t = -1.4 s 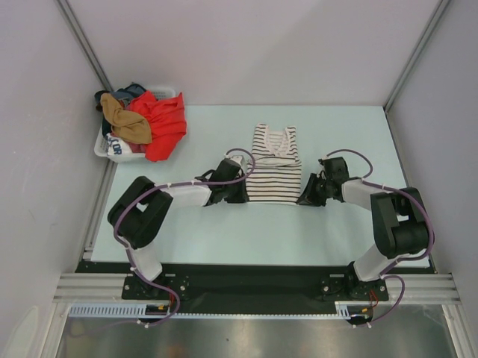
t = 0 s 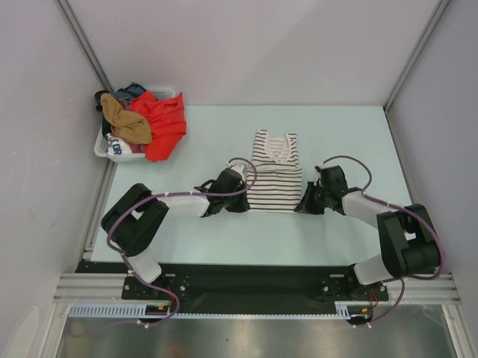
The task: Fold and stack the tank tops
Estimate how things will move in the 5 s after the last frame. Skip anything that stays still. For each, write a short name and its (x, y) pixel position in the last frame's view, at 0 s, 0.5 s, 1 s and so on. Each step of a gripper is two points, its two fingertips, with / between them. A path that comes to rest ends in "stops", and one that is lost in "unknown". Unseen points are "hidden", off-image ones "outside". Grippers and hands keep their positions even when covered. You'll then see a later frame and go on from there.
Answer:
black-and-white striped tank top: (274, 173) (273, 176) (269, 196) (267, 198) (266, 190) (267, 184) (267, 177) (266, 175) (258, 171) stops
robot's left gripper: (249, 207)/(249, 207) (249, 193)/(249, 193) (244, 238)/(244, 238) (244, 235)/(244, 235) (238, 194)/(238, 194) (242, 175)/(242, 175) (242, 162)/(242, 162) (239, 162)/(239, 162) (228, 155)/(242, 152) (236, 145)/(240, 144) (254, 158)/(254, 158)
robot's right gripper: (297, 209)/(297, 209) (297, 187)/(297, 187) (296, 232)/(296, 232) (298, 224)/(298, 224) (295, 187)/(295, 187) (294, 170)/(294, 170) (290, 155)/(290, 155) (285, 153)/(286, 153) (280, 144)/(289, 149) (270, 154)/(271, 154) (260, 183)/(260, 183)

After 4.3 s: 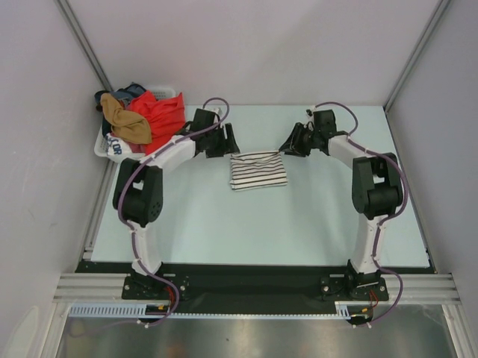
black-and-white striped tank top: (258, 171) (258, 171) (258, 171) (258, 171) (258, 171) (258, 171) (258, 171) (294, 170) (334, 172) (352, 175) (352, 175)
robot's left gripper: (224, 155)/(239, 152) (251, 153)/(251, 153) (246, 153)/(249, 152) (244, 149)/(250, 148) (248, 184)/(250, 184) (233, 192)/(238, 191) (212, 189)/(226, 187) (201, 190)/(216, 189) (199, 191)/(214, 189) (196, 191)/(212, 189) (183, 190)/(205, 187)
robot's right gripper: (280, 150)/(285, 152) (258, 172)/(258, 172) (262, 185)/(262, 185) (264, 161)/(264, 161) (268, 158)/(268, 158) (273, 155)/(278, 160) (282, 161)/(290, 165) (285, 171)/(285, 171) (364, 189)/(365, 189) (379, 185)/(387, 206) (333, 162)/(351, 177)

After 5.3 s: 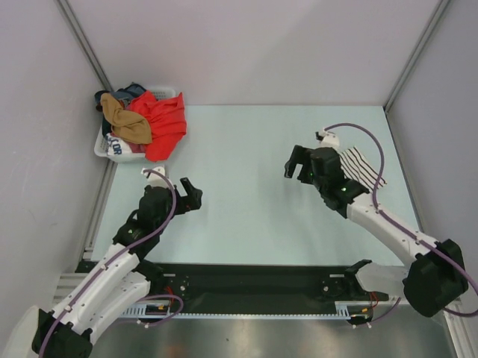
tan tank top: (126, 122) (126, 122) (126, 122) (126, 122) (126, 122) (126, 122) (126, 122) (126, 122) (127, 123) (126, 123) (120, 141)
red garment: (161, 123) (161, 123) (161, 123) (161, 123) (161, 123) (161, 123) (161, 123) (161, 123) (161, 123) (164, 124) (179, 132)
maroon garment: (136, 140) (136, 140) hidden hidden hidden (136, 140) (136, 140) (136, 140) (136, 140) (140, 138) (164, 138)
robot's left gripper: (176, 195)/(200, 191) (154, 186)/(178, 174) (142, 153)/(162, 135) (146, 162)/(163, 145) (139, 152)/(154, 133) (128, 123)/(138, 112) (136, 115)/(136, 115) (114, 102)/(127, 85) (131, 122)/(141, 110) (126, 116)/(126, 116) (93, 108)/(93, 108)
robot's right gripper: (288, 164)/(312, 169) (271, 185)/(294, 185) (268, 185)/(290, 184) (269, 185)/(290, 184) (269, 186)/(291, 185) (270, 186)/(291, 185) stops

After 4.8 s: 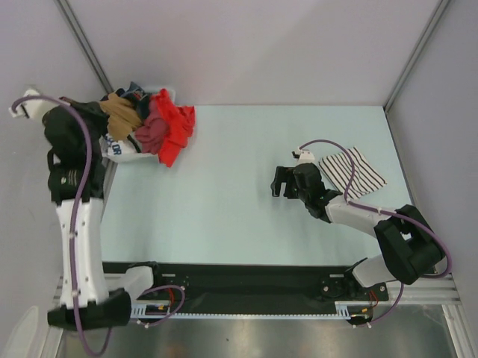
tan tank top: (117, 116) (124, 190) (157, 223) (208, 229) (260, 234) (271, 236) stops
red garment: (174, 127) (190, 142) (196, 148) stops
maroon garment: (152, 130) (189, 154) hidden hidden hidden (205, 164) (205, 164) (207, 163) (196, 156) (123, 114) (104, 123)
blue-grey garment: (134, 95) (140, 114) (142, 122) (142, 122) (142, 122) (142, 122) (142, 122) (142, 122) (142, 120) (139, 113) (136, 109)
black garment: (142, 107) (163, 130) (172, 140) (172, 140) (172, 140) (172, 140) (172, 140) (172, 140) (165, 137) (138, 130) (136, 128)
robot's left gripper: (96, 102)/(96, 102) (61, 118)/(61, 118) (130, 118)/(130, 118) (215, 137)/(215, 137) (251, 160)/(275, 159) (185, 179)/(209, 170) (175, 178)/(197, 171) (191, 171)/(191, 171) (191, 158)/(192, 158) (90, 117)/(100, 93) (169, 151)/(193, 141)
robot's right gripper: (272, 185)/(293, 185) (272, 185)/(293, 185) (273, 185)/(294, 185) (275, 184)/(296, 184) (301, 174)/(323, 181) (305, 177)/(327, 185) (304, 178)/(325, 186) (302, 178)/(324, 187) (302, 178)/(323, 187) stops

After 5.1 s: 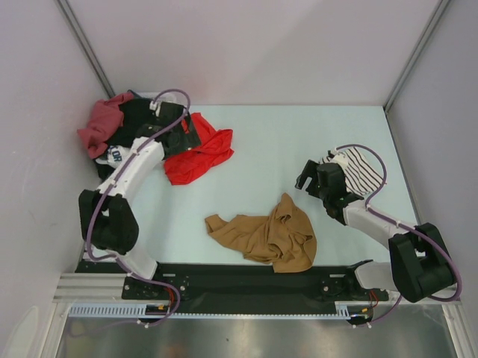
tan tank top: (271, 236) (271, 236) (271, 236) (271, 236) (271, 236) (271, 236) (271, 236) (256, 216) (258, 199) (261, 196) (261, 196)
red garment: (196, 148) (196, 148) (197, 143) (142, 115) (122, 133) stops
robot's left gripper: (171, 154)/(195, 145) (186, 174)/(204, 171) (196, 158)/(196, 158) (105, 101)/(105, 101) (101, 111)/(112, 87) (152, 135)/(178, 124) (184, 191)/(209, 187) (208, 208)/(231, 211) (196, 196)/(221, 196) (223, 204)/(246, 210) (243, 230)/(263, 238)
robot's right gripper: (299, 178)/(319, 186) (299, 179)/(319, 187) (299, 179)/(319, 187) (298, 180)/(318, 187) (296, 181)/(316, 188) (283, 185)/(301, 187) (281, 212)/(295, 212) (262, 183)/(262, 183) (306, 146)/(324, 153) (295, 193)/(306, 195) (276, 212)/(286, 213)

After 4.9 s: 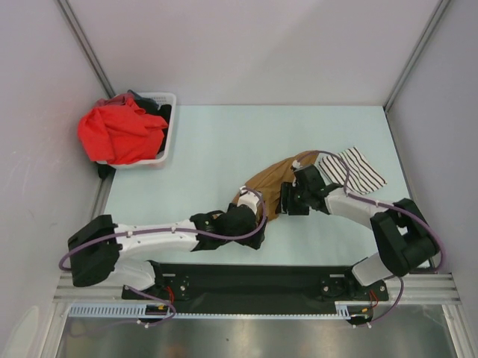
tan tank top: (261, 196) (264, 195) (272, 192) (258, 193) (255, 193) (255, 193) (255, 193) (255, 193) (248, 171) (238, 160) (240, 202)
robot's left gripper: (243, 228)/(263, 237) (254, 236)/(261, 239) (215, 191)/(215, 191) (186, 173)/(207, 164) (195, 183)/(217, 179) (210, 170)/(228, 167) (216, 169)/(230, 166) (222, 169)/(222, 169) (200, 133)/(200, 133) (181, 137)/(181, 137) (173, 155)/(173, 155)
robot's right gripper: (276, 212)/(288, 213) (290, 209)/(290, 209) (318, 210)/(318, 210) (311, 209)/(321, 212) (300, 181)/(313, 184) (299, 162)/(310, 166) (299, 165)/(299, 165) (297, 164)/(297, 164) (297, 131)/(297, 131) (311, 125)/(311, 125) (325, 151)/(325, 151)

